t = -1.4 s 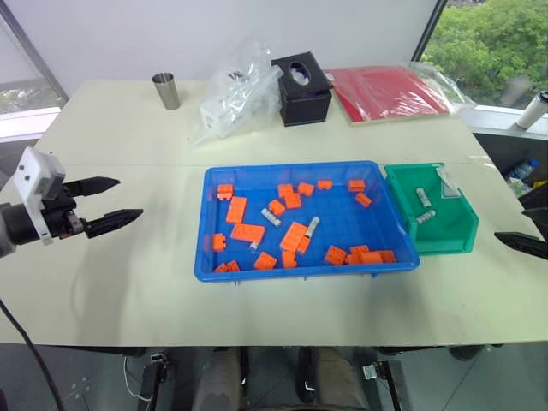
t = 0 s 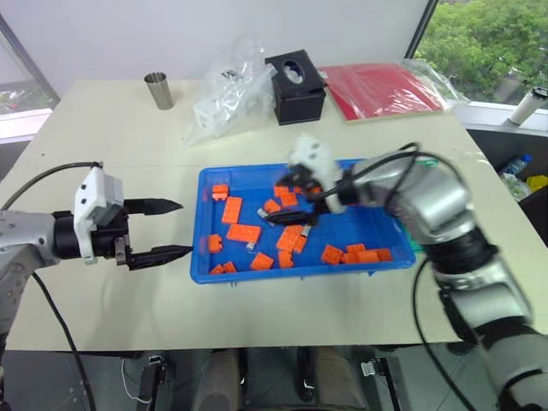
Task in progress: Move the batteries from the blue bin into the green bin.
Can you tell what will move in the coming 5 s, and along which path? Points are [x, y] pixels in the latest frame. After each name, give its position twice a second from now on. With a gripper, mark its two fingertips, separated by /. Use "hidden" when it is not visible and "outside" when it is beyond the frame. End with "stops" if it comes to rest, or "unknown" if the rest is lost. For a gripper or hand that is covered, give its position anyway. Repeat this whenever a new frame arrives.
white battery: [252, 243] [251, 244] [249, 244] [251, 239] [253, 234] [250, 241] [299, 184] [391, 198] hidden hidden [407, 210]
long orange brick: [244, 233] [243, 233] [241, 234] [225, 215] [219, 207] [219, 207] [227, 206] [220, 207] stops
square orange brick: [262, 262] [261, 262] [260, 262] [259, 262] [258, 262] [267, 263] [276, 262] [271, 262] stops
left gripper: [183, 206]/[193, 248] [188, 205]/[198, 247] [192, 202]/[203, 245] [196, 199]/[207, 242] [202, 199]/[211, 242] [205, 198]/[213, 242] [211, 198]/[219, 241] [214, 196]/[221, 239] [214, 195]/[222, 237] stops
right gripper: [263, 218]/[276, 182] [242, 235]/[252, 210] [236, 240]/[241, 226] [233, 240]/[244, 219] [237, 244]/[252, 214] [240, 251]/[251, 231] [290, 189]/[302, 177] [381, 189]/[401, 178] [333, 197]/[358, 180] [275, 212]/[298, 189] [246, 227]/[261, 204]

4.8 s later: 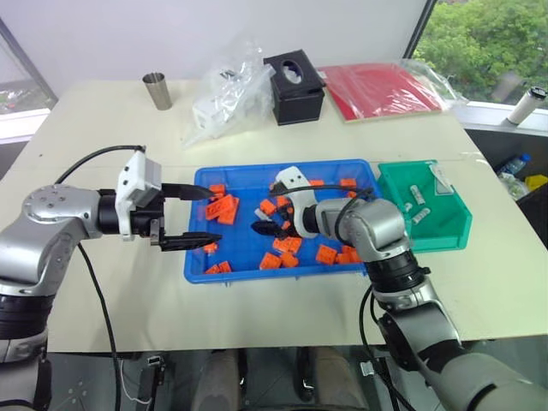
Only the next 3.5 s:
white battery: [407, 210] hidden [409, 211] [414, 218] hidden hidden hidden [419, 224]
white battery: [264, 217] [277, 204] [359, 199] hidden hidden hidden hidden [421, 209]
white battery: hidden [308, 227] [307, 227] [307, 227] [307, 227] [334, 223] [380, 215] [426, 208]
white battery: [420, 215] hidden [420, 215] [427, 221] hidden hidden hidden [432, 226]
left gripper: [215, 193]/[223, 236] [217, 188]/[224, 231] [223, 185]/[230, 228] [229, 185]/[235, 227] [226, 185]/[233, 228] [222, 184]/[230, 227] [222, 182]/[230, 223] [221, 180]/[230, 220]
right gripper: [250, 225]/[271, 199] [267, 211]/[280, 197] [352, 194]/[363, 188] [358, 193]/[376, 179] [312, 221]/[332, 196] [327, 228]/[349, 204] [373, 211]/[401, 192] [420, 195]/[453, 180]

